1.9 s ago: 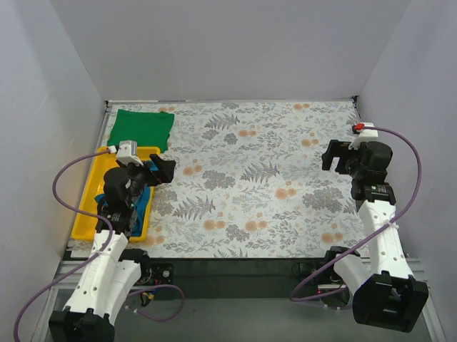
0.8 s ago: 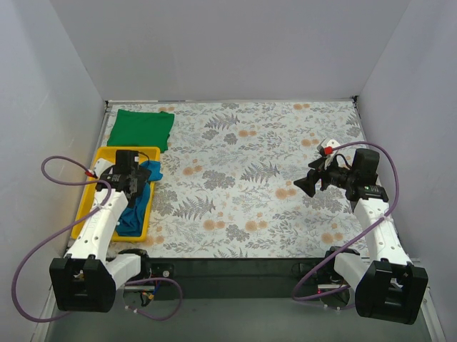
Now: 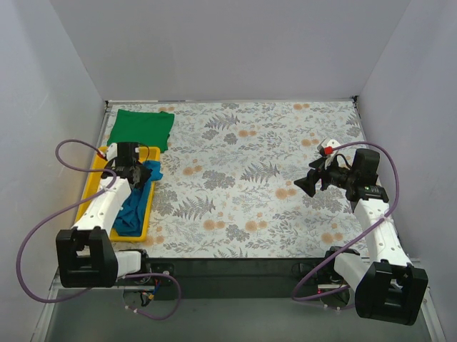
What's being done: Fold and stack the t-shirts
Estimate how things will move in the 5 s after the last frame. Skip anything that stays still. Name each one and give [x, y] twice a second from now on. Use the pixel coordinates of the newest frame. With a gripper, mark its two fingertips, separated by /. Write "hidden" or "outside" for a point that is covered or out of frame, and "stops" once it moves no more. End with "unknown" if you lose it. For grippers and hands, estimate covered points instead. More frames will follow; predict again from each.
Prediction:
teal t-shirt: [132, 200] [172, 182] [212, 164] [244, 165] [252, 181] [251, 180] [251, 180] [251, 179] [256, 177] [261, 174] [265, 176]
robot's left gripper: [147, 174]/[147, 174] [137, 57]/[137, 57] [213, 46]/[213, 46] [258, 127]/[258, 127] [230, 174]/[251, 166] [190, 183]/[211, 177] [189, 184]/[210, 178] [189, 184]/[210, 178] [192, 184]/[212, 179] [209, 192]/[228, 195] [227, 181]/[246, 185]
robot's right gripper: [294, 181]/[309, 164] [294, 180]/[309, 164] [295, 180]/[310, 164] [296, 180]/[312, 163] [293, 188]/[306, 170] [273, 192]/[275, 168] [253, 195]/[252, 178] [251, 189]/[252, 178] [250, 181]/[250, 181] [303, 152]/[303, 152] [313, 169]/[313, 169]

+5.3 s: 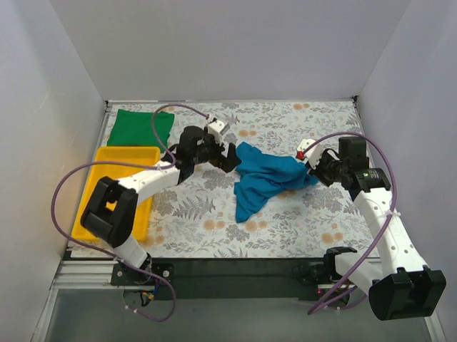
teal t-shirt: [267, 177] [267, 177] [267, 177] [267, 177] [267, 177] [270, 161] [276, 125] [277, 105] [266, 128] [271, 60] [265, 164]
robot's left gripper: [229, 160]/[245, 157] [231, 173]/[240, 161] [237, 169]/[243, 159] [242, 164]/[245, 158] [244, 163]/[247, 158] [247, 158]/[247, 158] [235, 95]/[235, 95] [203, 34]/[203, 34] [196, 25]/[196, 25] outside [248, 175]/[248, 175]
robot's right gripper: [312, 170]/[312, 170] [310, 174]/[310, 174] [309, 174]/[309, 174] [308, 175]/[308, 175] [308, 175]/[308, 175] [308, 172]/[308, 172] [327, 118]/[327, 118] [366, 61]/[366, 61] [349, 64]/[349, 64] [355, 33]/[355, 33] [334, 161]/[334, 161]

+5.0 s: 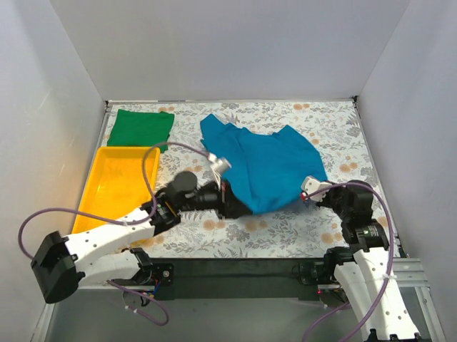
teal t-shirt: [264, 164] [270, 173] [273, 177] [273, 177] [268, 178] [256, 182] [250, 185] [248, 186] [252, 183] [255, 181] [256, 181]
robot's left gripper: [254, 211]/[254, 211] [252, 217]/[262, 213] [209, 177]/[217, 161] [208, 172]/[211, 157] [204, 167]/[204, 167] [180, 207]/[177, 184] [191, 181]/[200, 159] [189, 150]/[195, 133] [190, 152]/[197, 138] [179, 151]/[187, 134] [176, 175]/[185, 160]
robot's right gripper: [331, 182]/[331, 182] [334, 199]/[343, 184] [304, 200]/[316, 183] [287, 197]/[295, 186] [288, 196]/[295, 183] [291, 193]/[300, 181] [305, 173]/[318, 166] [322, 163]/[335, 163] [322, 151]/[322, 151] [317, 140]/[332, 138] [316, 167]/[332, 159]

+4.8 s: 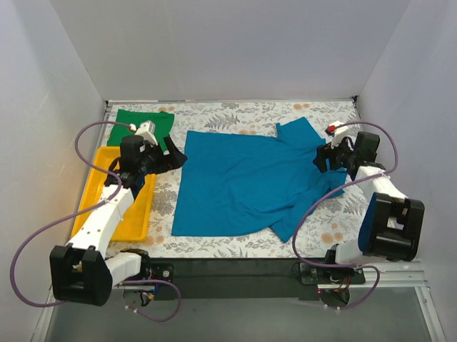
teal t-shirt: [256, 181] [256, 181] [256, 181] [256, 181] [259, 181] [265, 185] [268, 187] stops
robot's left gripper: [176, 166]/[185, 150] [178, 175]/[187, 160] [180, 174]/[188, 160] [180, 174]/[188, 160] [180, 173]/[188, 159] [180, 173]/[188, 159] [181, 173]/[189, 160] [182, 174]/[190, 160] [186, 178]/[194, 164] [196, 155]/[202, 142] [193, 142]/[199, 132]
robot's right gripper: [314, 160]/[329, 152] [314, 186]/[327, 179] [308, 206]/[314, 202] [307, 206]/[310, 205] [323, 200]/[323, 200] [350, 225]/[361, 215] [334, 203]/[348, 197] [342, 195]/[344, 195] [354, 210]/[373, 207] [302, 181]/[313, 171] [300, 137]/[311, 134]

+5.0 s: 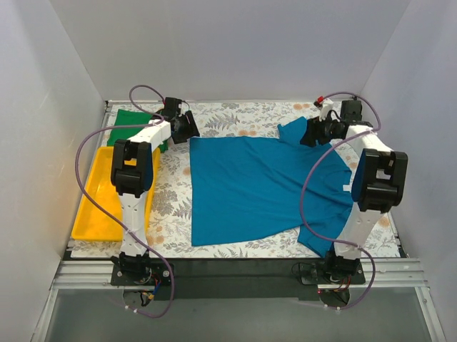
robot's left gripper: [193, 142]/[199, 131] [192, 145]/[200, 134] [187, 156]/[196, 143] [188, 157]/[197, 144] [190, 150]/[197, 139] [191, 149]/[198, 137] [191, 149]/[198, 138] [192, 149]/[198, 137] [193, 149]/[199, 137] [194, 145]/[199, 136] [198, 139]/[199, 138]
robot's right gripper: [300, 141]/[311, 137] [303, 129]/[314, 129] [308, 131]/[318, 132] [309, 131]/[319, 132] [312, 142]/[322, 142] [312, 145]/[323, 145] [316, 126]/[325, 128] [319, 126]/[326, 127] [320, 127]/[321, 128] [322, 128]/[322, 128] [320, 131]/[320, 131]

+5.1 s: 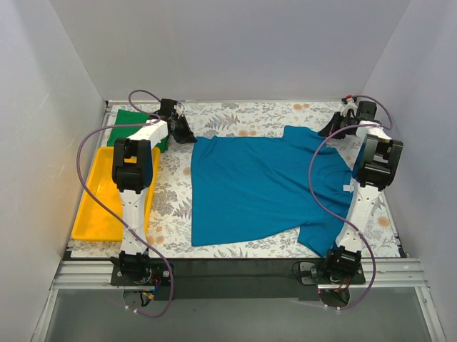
teal t-shirt: [271, 189] [271, 189] [271, 190] [268, 194] [260, 134] [288, 139] [273, 182] [247, 198] [250, 179] stops
robot's left gripper: [199, 139]/[199, 139] [197, 145]/[197, 145] [188, 133]/[188, 133] [181, 135]/[181, 135] [160, 94]/[160, 94] [75, 63]/[75, 63] [123, 72]/[123, 72] [181, 123]/[181, 123] [185, 110]/[185, 110] stops
robot's right gripper: [319, 133]/[319, 133] [318, 140]/[318, 140] [314, 145]/[314, 145] [314, 156]/[314, 156] [354, 95]/[354, 95] outside [437, 24]/[437, 24] [319, 124]/[319, 124] [314, 106]/[314, 106] [308, 105]/[308, 105] [316, 111]/[316, 111]

